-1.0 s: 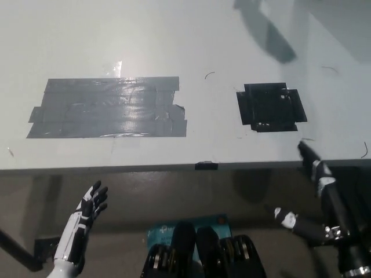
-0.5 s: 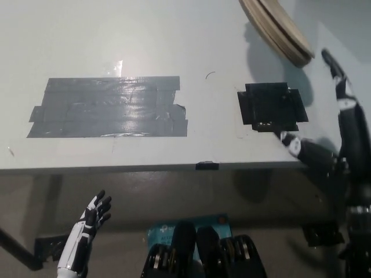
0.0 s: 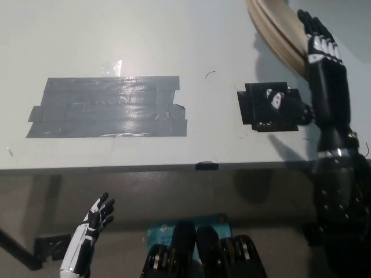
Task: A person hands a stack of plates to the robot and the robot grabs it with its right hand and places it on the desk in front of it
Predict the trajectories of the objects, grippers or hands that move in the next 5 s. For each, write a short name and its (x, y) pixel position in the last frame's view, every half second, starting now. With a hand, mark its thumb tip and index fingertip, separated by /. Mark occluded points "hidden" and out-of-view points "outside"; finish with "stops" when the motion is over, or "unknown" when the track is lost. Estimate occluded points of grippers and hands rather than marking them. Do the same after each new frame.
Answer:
stack of beige plates: (285, 31) (282, 30) (273, 31) (276, 31) (279, 27) (284, 34) (270, 97) (267, 98) (264, 101) (262, 107) (262, 108)
left robot hand: (97, 212)/(107, 193) (98, 210)/(108, 191) (99, 208)/(108, 188) (99, 205)/(109, 185) (99, 202)/(109, 182) (100, 201)/(110, 181) (100, 200)/(110, 181) (100, 200)/(111, 181) (100, 200)/(111, 181) (101, 200)/(111, 181) (102, 197)/(112, 178)
right robot hand: (268, 90)/(300, 11) (262, 69)/(285, 2) (270, 54)/(288, 4) (275, 51)/(288, 23) (278, 38)/(292, 24) (288, 54)/(299, 41) (274, 119)/(277, 106) (256, 126)/(255, 83) (253, 128)/(252, 72) (251, 147)/(253, 83) (251, 141)/(262, 57)
human hand: outside outside (261, 3)/(235, 9) (268, 2)/(240, 9) (270, 0)/(242, 6) outside outside outside outside outside outside

